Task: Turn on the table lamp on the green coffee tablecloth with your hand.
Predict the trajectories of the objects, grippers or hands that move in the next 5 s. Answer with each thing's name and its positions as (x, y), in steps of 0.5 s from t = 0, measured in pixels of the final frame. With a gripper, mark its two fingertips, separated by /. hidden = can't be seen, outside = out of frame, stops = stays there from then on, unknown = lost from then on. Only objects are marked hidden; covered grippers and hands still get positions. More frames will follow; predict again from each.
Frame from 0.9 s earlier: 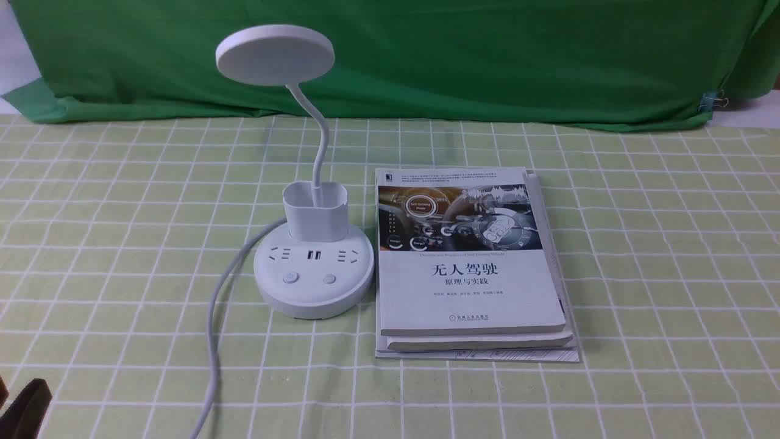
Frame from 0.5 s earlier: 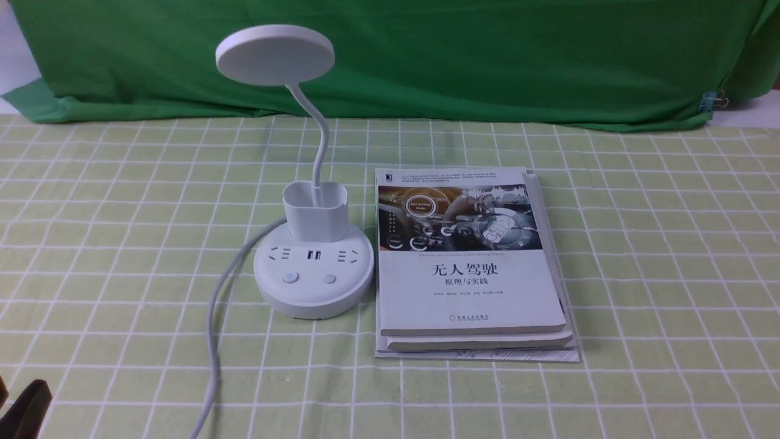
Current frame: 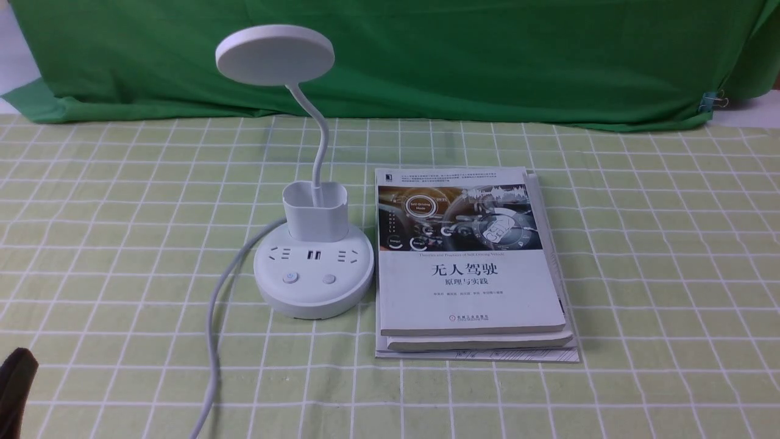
robot's left gripper: outside/(16, 365) outside outside outside/(12, 241) (84, 281)/(108, 280) (254, 277)/(254, 277) (333, 268)/(333, 269) (330, 263)/(330, 263) (334, 267)/(335, 267) (338, 263)/(338, 263) (328, 260)/(328, 260)

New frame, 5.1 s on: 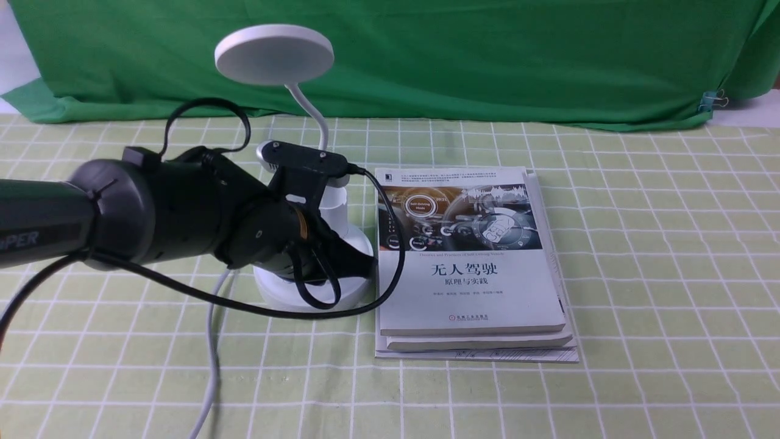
robot's left gripper: (328, 262)/(328, 262) (330, 268)/(330, 268) (332, 271)/(332, 271) (311, 249)/(312, 249) (178, 295)/(178, 295) (74, 324)/(74, 324) (76, 325)/(76, 325) (11, 377)/(11, 377) outside stops

